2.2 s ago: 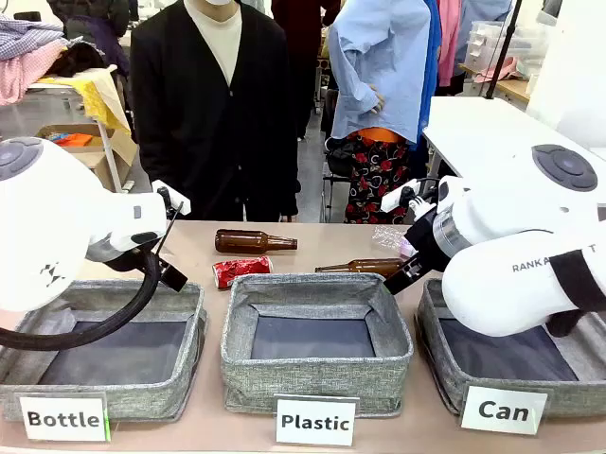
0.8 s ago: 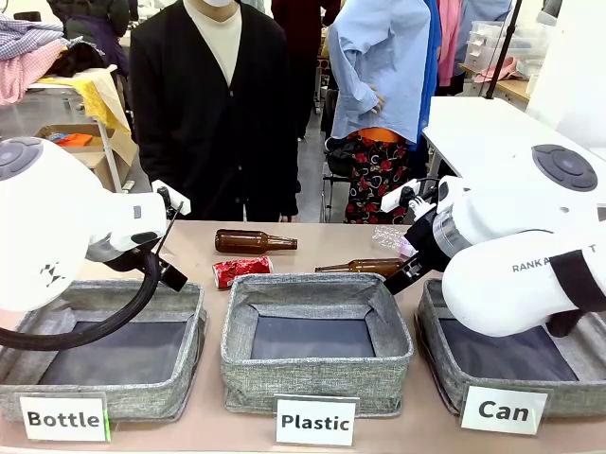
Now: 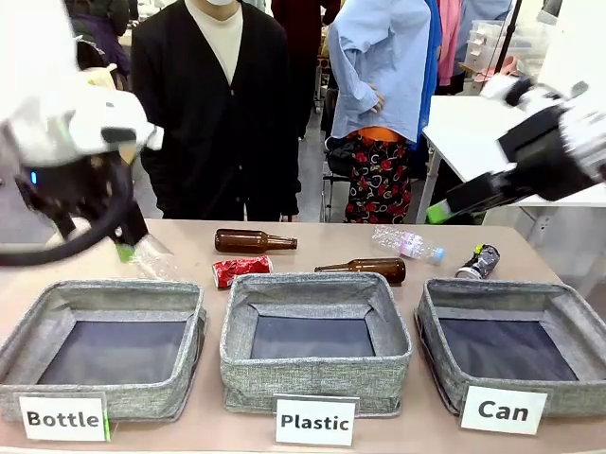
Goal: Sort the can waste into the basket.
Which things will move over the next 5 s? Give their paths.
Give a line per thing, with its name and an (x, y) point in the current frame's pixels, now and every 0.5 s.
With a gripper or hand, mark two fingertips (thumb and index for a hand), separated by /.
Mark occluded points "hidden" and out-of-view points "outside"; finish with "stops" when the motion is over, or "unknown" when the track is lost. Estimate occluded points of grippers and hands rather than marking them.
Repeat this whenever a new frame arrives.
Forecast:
large clear plastic bottle: (145, 251) (145, 251) (145, 251) (145, 251) (145, 251) (145, 251) (145, 251) (145, 251) (148, 242) (151, 233) (245, 248)
hand on the left: outside outside outside outside outside outside outside (218, 185)/(219, 198) (190, 200)/(176, 213) (162, 215)/(134, 228) (236, 224)/(226, 240)
robot's left gripper: (132, 259)/(79, 236) (130, 240)/(74, 217) (128, 251)/(72, 228) (136, 239)/(83, 220) (11, 236)/(10, 254) outside outside stops
robot's right gripper: (464, 214)/(427, 219) (526, 195)/(494, 181) (508, 196)/(473, 189) (518, 203)/(484, 193) outside outside outside outside (598, 249)/(549, 233) (603, 258)/(552, 244) (579, 244)/(524, 237)

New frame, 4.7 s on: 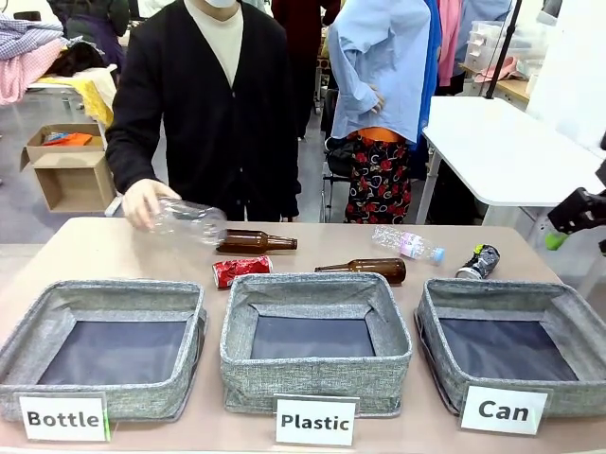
large clear plastic bottle: (180, 220) (288, 267) (308, 322) stops
crushed black soda can: (478, 264) (478, 264) (478, 264) (478, 264) (478, 264) (478, 264) (479, 264) (480, 265) (480, 264) (487, 262) (516, 264)
hand on the left: (180, 199)/(157, 215) (273, 240)/(272, 257) (299, 285)/(307, 305) (248, 173)/(242, 182) outside outside outside outside (239, 217)/(235, 222) (312, 206)/(317, 210) (332, 234)/(341, 240)
robot's right gripper: (604, 254)/(550, 245) (560, 247)/(509, 241) (532, 251)/(487, 245) (522, 247)/(480, 240) (518, 261)/(477, 247) (515, 264)/(475, 246) (505, 269)/(465, 253) (484, 276)/(471, 272) (478, 274)/(477, 274) (490, 262)/(474, 257) (524, 230)/(506, 226)

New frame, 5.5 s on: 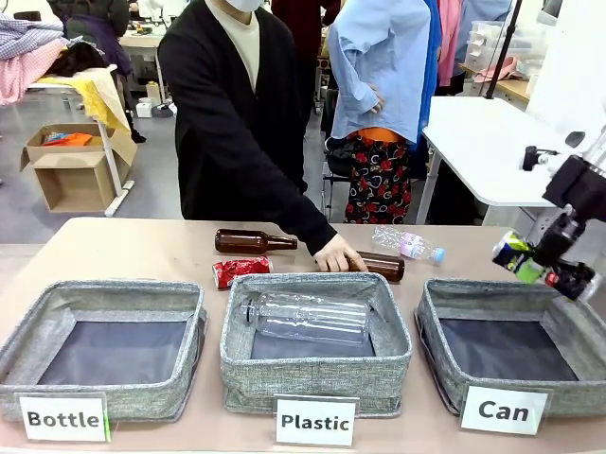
crushed black soda can: (545, 267) (550, 282) (520, 344) stops
brown glass bottle: (365, 265) (328, 219) (185, 236) (128, 320) (130, 336) (131, 339) (129, 339) (126, 343) (120, 347) (112, 351) (104, 355)
hand on the left: (352, 261)/(366, 270) (311, 218)/(315, 234) (171, 217)/(157, 238) (130, 273)/(110, 291) (160, 217)/(149, 226) outside outside outside outside (240, 213)/(241, 220) (245, 214)/(253, 218)
robot's left gripper: outside outside outside outside outside outside outside outside outside outside (102, 189)/(84, 200)
robot's right gripper: (527, 270)/(522, 276) (530, 281)/(542, 300) (528, 282)/(542, 304) (530, 275)/(545, 296) (542, 260)/(565, 245) (526, 186)/(569, 138) (514, 187)/(550, 139) (518, 187)/(556, 138) stops

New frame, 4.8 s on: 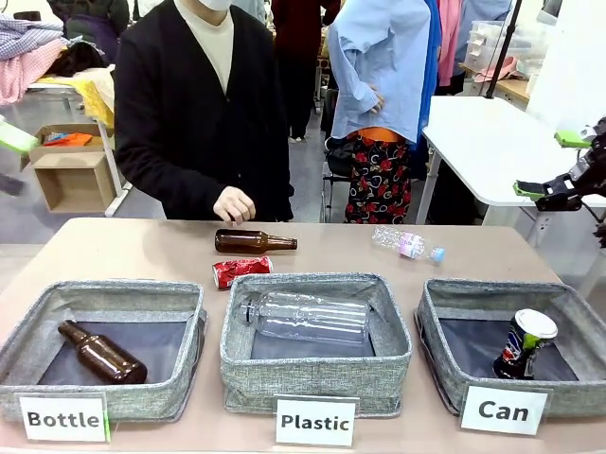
brown glass bottle: (105, 355) (103, 356) (100, 358) (98, 360) (96, 362) (93, 363) (91, 365) stops
brown glass bottle: (253, 241) (236, 254) (219, 268) (203, 281) (186, 294) (169, 307) (153, 320) (136, 334) (128, 340) (132, 336) (134, 333)
robot's left gripper: (34, 149)/(31, 189) (139, 209)/(114, 202) (139, 209)/(114, 202) (148, 206)/(120, 196) (104, 195)/(86, 191) (104, 195)/(86, 191) (32, 187)/(32, 189) (187, 210)/(161, 191) (249, 218)/(226, 186) (276, 240)/(259, 210) (277, 244)/(259, 216)

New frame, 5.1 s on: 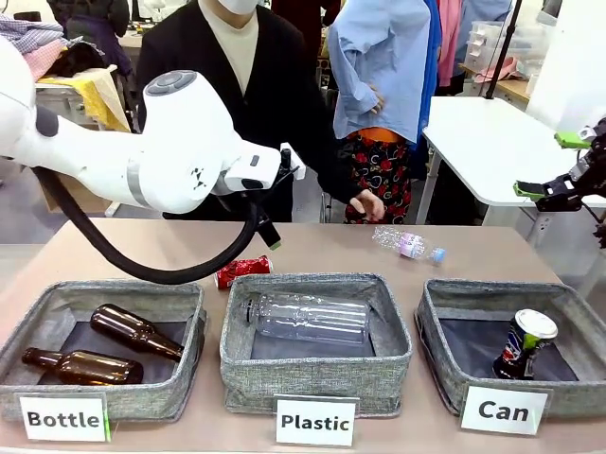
small plastic bottle with blue cap: (407, 244) (408, 245) (383, 235) (340, 249) (312, 303) (313, 344) (323, 354) stops
hand on the right: (361, 212)/(371, 220) (377, 237)/(406, 232) (357, 229)/(387, 227) (323, 229)/(351, 238) (304, 263)/(334, 277) (316, 256)/(341, 273) (304, 217)/(312, 225) outside outside outside outside
robot's left gripper: (278, 245)/(261, 217) (260, 255)/(253, 228) (242, 270)/(239, 244) (244, 281)/(238, 254) (208, 253)/(204, 229) (190, 241)/(189, 218) (190, 241)/(189, 218) (193, 239)/(192, 215) (249, 255)/(253, 229) (255, 265)/(258, 240) (246, 287)/(242, 263)

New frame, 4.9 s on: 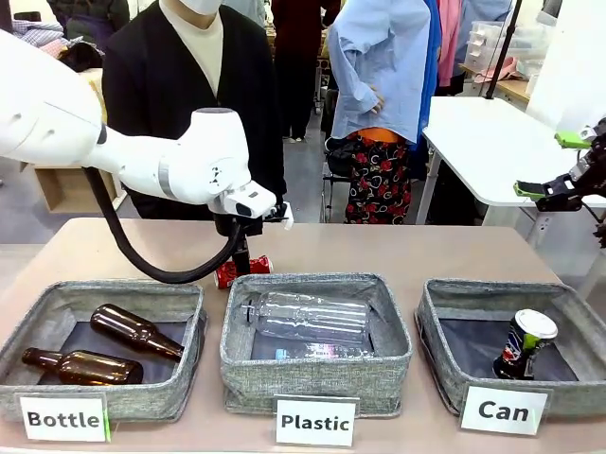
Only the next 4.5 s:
crushed red soda can: (242, 271) (242, 271) (240, 265) (221, 237) (200, 229) (208, 243) (331, 207) (480, 229) (515, 257) (493, 281)
robot's left gripper: (248, 283)/(245, 260) (239, 287)/(237, 275) (235, 276)/(235, 275) (219, 244)/(217, 235) (198, 244)/(200, 234) (196, 257)/(199, 246) (332, 224)/(336, 211) (478, 248)/(482, 237) (509, 275)/(509, 263) (500, 280)/(498, 248)
robot's right gripper: (518, 187)/(556, 138) (518, 187)/(556, 138) (518, 187)/(556, 138) (518, 187)/(556, 138) (518, 187)/(556, 138) (518, 187)/(556, 138) (589, 212)/outside outside outside outside

